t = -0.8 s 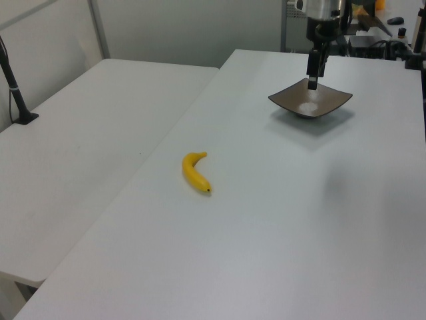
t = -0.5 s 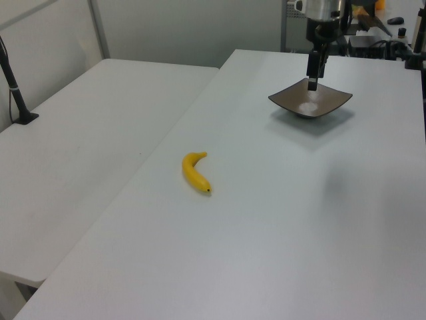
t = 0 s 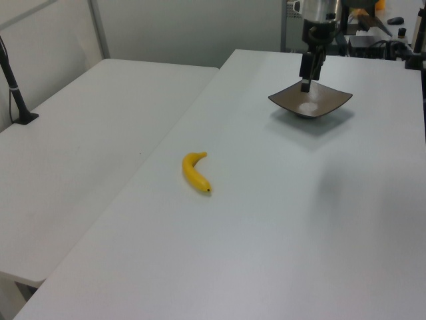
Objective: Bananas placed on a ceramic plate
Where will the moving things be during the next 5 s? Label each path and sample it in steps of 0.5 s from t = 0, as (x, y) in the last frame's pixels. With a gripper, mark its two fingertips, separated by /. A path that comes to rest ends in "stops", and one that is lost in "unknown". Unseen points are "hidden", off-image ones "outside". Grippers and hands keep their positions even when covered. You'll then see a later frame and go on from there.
yellow banana: (194, 172) (194, 172) (194, 172) (195, 172) (196, 171) (201, 157) (229, 131) (265, 107) (286, 89) (299, 89) (307, 100)
gripper: (315, 80)/(306, 91) (269, 107)/(247, 112) (224, 141)/(196, 142) (206, 168)/(179, 165) (198, 174)/(184, 174) (192, 160)/(184, 159) (224, 135)/(216, 137) (266, 110)/(260, 114) (284, 93)/(278, 97) (298, 84)/(292, 87) (308, 77)/(292, 88)

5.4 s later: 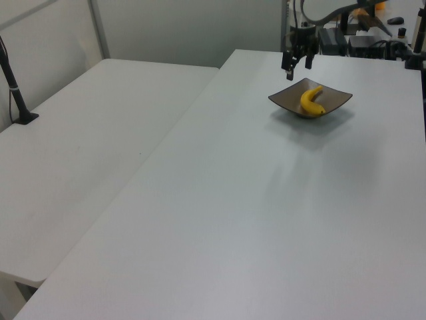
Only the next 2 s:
gripper: (308, 70)/(291, 81) (316, 57)/(301, 69) (318, 58)/(307, 70) (316, 72)/(310, 86) (313, 70)/(306, 83)

